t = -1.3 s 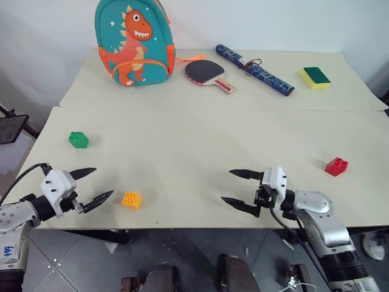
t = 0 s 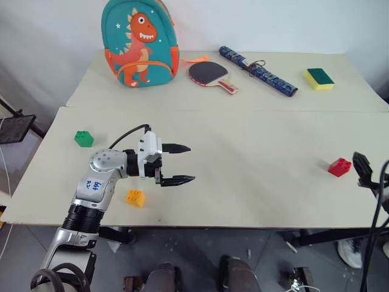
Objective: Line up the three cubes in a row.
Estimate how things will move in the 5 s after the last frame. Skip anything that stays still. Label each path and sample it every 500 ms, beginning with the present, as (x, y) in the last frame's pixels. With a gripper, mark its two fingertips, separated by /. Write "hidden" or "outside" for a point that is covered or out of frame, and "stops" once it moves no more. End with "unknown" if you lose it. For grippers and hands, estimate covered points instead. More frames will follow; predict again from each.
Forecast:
red toy brick: (340, 167) (327, 162) (308, 152) (249, 167) (229, 174) (228, 175) (227, 175) (229, 176) stops
green toy brick: (84, 139) (85, 138) (83, 139) (82, 139) (82, 138) (81, 139) (80, 140) (83, 138) (82, 139) (136, 126) (170, 151)
left gripper: (191, 149)/(196, 178) (185, 149)/(190, 178) (179, 148)/(184, 177) (166, 151)/(172, 179) (143, 148)/(156, 171) (112, 143)/(131, 155) (80, 138)/(106, 139) (72, 133)/(92, 130) (74, 136)/(90, 134) (130, 120)/(141, 131) (168, 144)/(174, 156)
right gripper: (382, 157)/(355, 152) (346, 152)/(327, 153) (317, 151)/(305, 155) (255, 161)/(251, 173) (234, 164)/(233, 180) (237, 159)/(236, 181) (241, 155)/(238, 182) (242, 156)/(236, 185) (243, 155)/(236, 184) (253, 158)/(247, 186) (261, 168)/(256, 198)

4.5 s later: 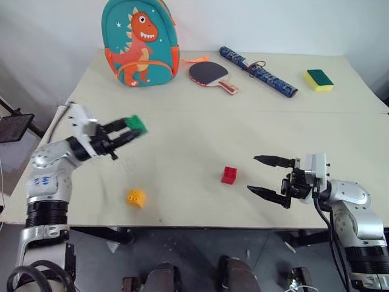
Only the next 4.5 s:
green toy brick: (136, 126) (170, 151) (190, 167) (186, 169) (185, 169) (188, 169) (188, 169) (187, 169) (183, 170) (182, 170)
yellow toy brick: (136, 198) (138, 197) (139, 196) (134, 199) (133, 200) (136, 199) (134, 189) (147, 173) (156, 170) (153, 170)
left gripper: (130, 120)/(141, 131) (168, 144)/(174, 156) (193, 155)/(195, 175) (129, 171)/(139, 190) (90, 186)/(110, 204) (116, 191)/(138, 208) (128, 185)/(147, 196) (144, 168)/(152, 180) (154, 164)/(159, 178) (149, 155)/(151, 179)
right gripper: (253, 158)/(247, 186) (261, 168)/(256, 198) (264, 174)/(259, 205) (247, 171)/(246, 204) (234, 172)/(236, 208) (233, 179)/(237, 216) (238, 179)/(241, 215) (246, 174)/(246, 208) (250, 177)/(248, 211) (249, 174)/(248, 208)

